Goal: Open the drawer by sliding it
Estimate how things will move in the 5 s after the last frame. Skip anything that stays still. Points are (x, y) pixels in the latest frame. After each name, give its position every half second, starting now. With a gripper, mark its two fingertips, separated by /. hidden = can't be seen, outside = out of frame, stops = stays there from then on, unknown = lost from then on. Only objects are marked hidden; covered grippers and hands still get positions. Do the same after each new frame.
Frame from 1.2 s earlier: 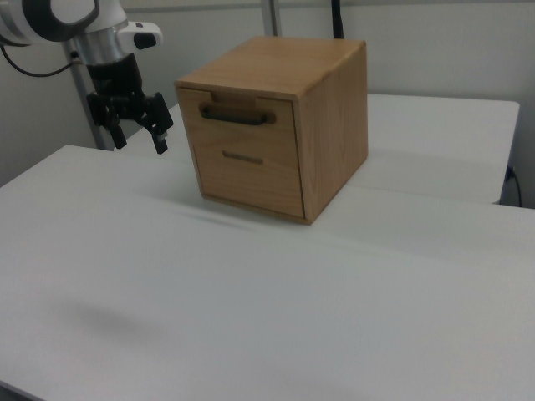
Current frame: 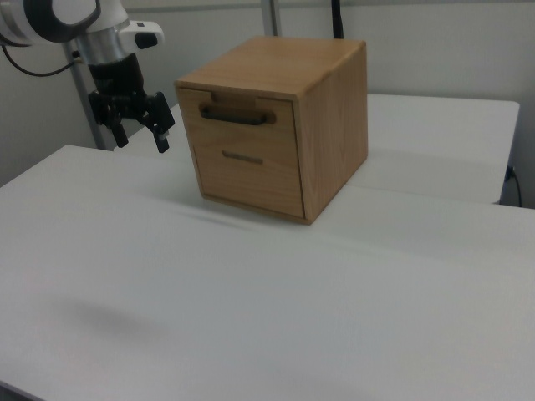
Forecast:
wooden drawer with black handle: (249, 119) (249, 119) (249, 119) (249, 119) (249, 119) (249, 119) (239, 129) (229, 138) (220, 147) (215, 152) (210, 156)
gripper: (164, 150)/(126, 146) (162, 152)/(127, 146) (191, 140)/(182, 113) (218, 125)/(218, 111) (238, 121)/(239, 114) (241, 131)/(242, 116) (241, 127)/(242, 119) (217, 145)/(218, 138) (197, 161)/(198, 154) (178, 174)/(180, 168) (158, 177)/(160, 151)

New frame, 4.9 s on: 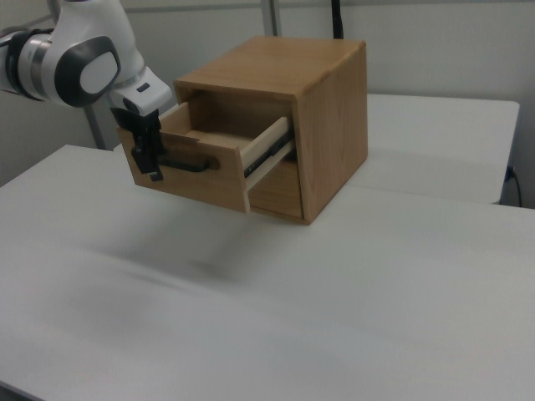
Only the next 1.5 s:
gripper: (159, 178)/(161, 154) (148, 147)/(147, 117) (129, 143)/(111, 123) (160, 152)/(123, 146)

